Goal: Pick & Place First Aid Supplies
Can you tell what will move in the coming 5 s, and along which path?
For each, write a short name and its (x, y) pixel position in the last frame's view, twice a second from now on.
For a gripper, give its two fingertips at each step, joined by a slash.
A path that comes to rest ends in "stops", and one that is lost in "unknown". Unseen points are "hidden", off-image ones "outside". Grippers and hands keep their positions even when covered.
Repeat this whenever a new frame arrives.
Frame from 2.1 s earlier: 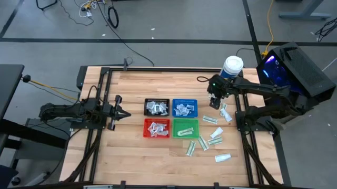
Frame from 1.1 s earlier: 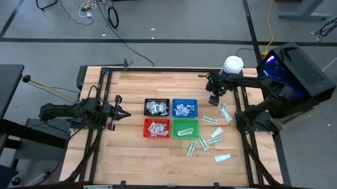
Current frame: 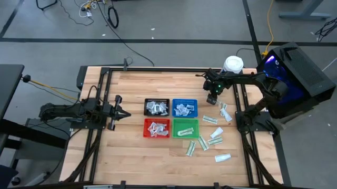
green-printed bandage packet: (215, 100) (215, 98) (214, 97) (208, 102) (200, 109) (194, 115) (190, 121) (187, 127) (184, 131) stops
robot's right gripper: (209, 100)/(211, 96) (209, 99)/(210, 96) (209, 98)/(210, 95) (205, 96)/(206, 94) (192, 102)/(193, 99) (186, 117)/(185, 113) (182, 129)/(181, 126) (181, 132)/(180, 129) (181, 132)/(179, 126) (181, 131)/(179, 121) (187, 118)/(187, 108)

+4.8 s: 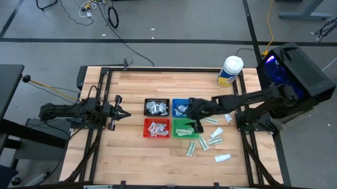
green-printed bandage packet: (210, 120) (210, 120) (210, 120) (210, 120) (210, 120) (210, 120) (210, 120) (210, 120) (208, 119) (204, 119) (192, 122)
robot's right gripper: (185, 124)/(183, 115) (194, 113)/(194, 104) (204, 120)/(206, 112) (207, 122)/(208, 114) (208, 122)/(209, 115) (208, 122)/(209, 115) (208, 120)/(209, 117) (208, 120)/(209, 117) (206, 122)/(207, 118) (204, 120)/(204, 117) (189, 125)/(189, 121)

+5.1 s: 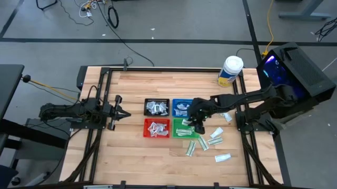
robot's right gripper: (188, 126)/(188, 122) (188, 127)/(188, 123) (187, 127)/(186, 123) (187, 128)/(186, 122) (187, 129)/(186, 122) (187, 129)/(186, 122) (187, 129)/(186, 122) (189, 130)/(188, 122) (199, 126)/(198, 118) (209, 127)/(208, 120) (213, 132)/(211, 124)

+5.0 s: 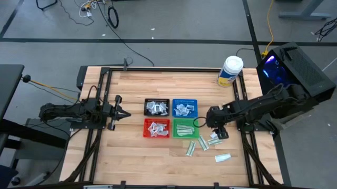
robot's right gripper: (213, 132)/(211, 124) (214, 136)/(211, 127) (211, 143)/(207, 134) (212, 147)/(208, 138) (212, 147)/(208, 138) (212, 146)/(208, 137) (211, 146)/(209, 140) (210, 146)/(209, 141) (210, 145)/(209, 141) (211, 145)/(210, 141) (208, 140)/(206, 136)

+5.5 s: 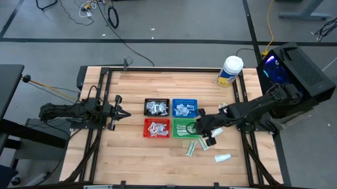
robot's right gripper: (194, 134)/(193, 130) (180, 130)/(180, 125) (179, 130)/(178, 126) (181, 132)/(181, 125) (184, 133)/(183, 123) (200, 129)/(198, 118) (215, 137)/(209, 128) (213, 141)/(209, 132) (214, 139)/(211, 129) (215, 140)/(211, 131) (214, 139)/(212, 134)

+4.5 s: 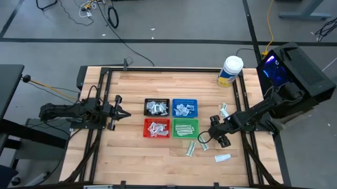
robot's right gripper: (215, 140)/(211, 131) (214, 139)/(212, 134) (211, 139)/(209, 136) (209, 139)/(208, 135) (197, 137)/(195, 133) (183, 135)/(182, 131) (183, 133)/(182, 124) (190, 132)/(190, 121) (196, 138)/(195, 127) (206, 153)/(201, 142) (217, 164)/(212, 153)

